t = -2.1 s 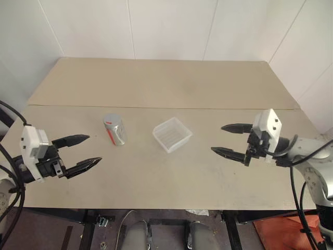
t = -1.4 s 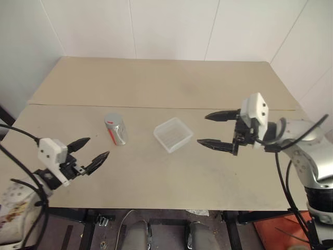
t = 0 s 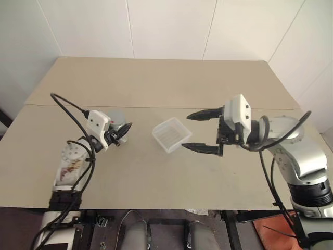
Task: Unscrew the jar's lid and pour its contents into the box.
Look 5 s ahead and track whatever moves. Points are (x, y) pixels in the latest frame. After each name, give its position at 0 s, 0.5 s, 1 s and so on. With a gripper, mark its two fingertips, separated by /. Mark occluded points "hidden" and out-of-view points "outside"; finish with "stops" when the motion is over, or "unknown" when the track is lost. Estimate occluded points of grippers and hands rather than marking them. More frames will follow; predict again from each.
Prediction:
clear jar with red label: (119, 129) (134, 128) (141, 131) (141, 137) (130, 132) (127, 130) (123, 130) (124, 129) (134, 127) (122, 131) (127, 130)
gray lid with red mark: (116, 117) (130, 111) (137, 112) (137, 120) (125, 116) (122, 114) (117, 114) (118, 112) (130, 110) (118, 115) (123, 113)
left gripper: (112, 116)/(132, 123) (148, 115)/(149, 128) (156, 119)/(156, 133) (156, 129)/(157, 145) (148, 121)/(146, 136) (144, 119)/(143, 133) (140, 119)/(139, 133) (142, 118)/(141, 132) (151, 115)/(150, 129) (140, 121)/(139, 134) (145, 119)/(144, 132)
right gripper: (186, 118)/(181, 145) (140, 92)/(131, 119) (132, 102)/(125, 121) (131, 107)/(137, 131) (151, 96)/(149, 121) (157, 90)/(148, 113) (167, 86)/(155, 106) (161, 88)/(148, 109) (128, 97)/(116, 120) (160, 87)/(147, 106) (140, 91)/(127, 112)

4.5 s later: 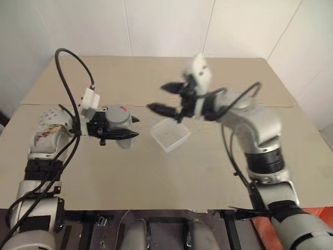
clear jar with red label: (122, 131) (127, 130) (130, 128) (126, 128) (124, 128) (125, 128) (127, 128) (126, 129) (126, 128) (128, 122) (131, 113)
gray lid with red mark: (118, 115) (123, 113) (126, 111) (121, 111) (119, 111) (120, 111) (122, 111) (122, 112) (121, 111) (148, 119) (193, 133)
left gripper: (140, 121)/(139, 134) (145, 119)/(144, 132) (148, 117)/(147, 131) (144, 116)/(143, 130) (141, 116)/(141, 130) (143, 117)/(142, 131) (144, 118)/(143, 131) (144, 118)/(143, 132) (144, 118)/(143, 132) (142, 112)/(145, 125) (139, 103)/(148, 114)
right gripper: (160, 87)/(147, 106) (140, 91)/(127, 112) (127, 93)/(115, 116) (143, 91)/(131, 114) (147, 92)/(135, 115) (137, 93)/(124, 117) (126, 95)/(113, 119) (125, 97)/(112, 122) (121, 101)/(110, 122) (146, 111)/(135, 128) (192, 127)/(180, 139)

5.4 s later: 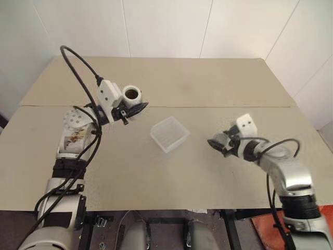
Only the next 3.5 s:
clear jar with red label: (133, 103) (147, 93) (164, 94) (164, 94) (136, 89) (130, 94) (176, 108) (162, 92)
left gripper: (136, 94)/(149, 103) (156, 92)/(163, 92) (175, 97)/(180, 95) (172, 95)/(179, 95) (131, 82)/(146, 87) (130, 86)/(140, 82) (186, 110)/(191, 109) (171, 89)/(176, 86)
right gripper: (221, 132)/(207, 141) (213, 119)/(202, 135) (207, 112)/(196, 131) (206, 112)/(195, 130) (208, 111)/(195, 128) (208, 113)/(195, 130) (213, 103)/(197, 120) (213, 104)/(198, 121)

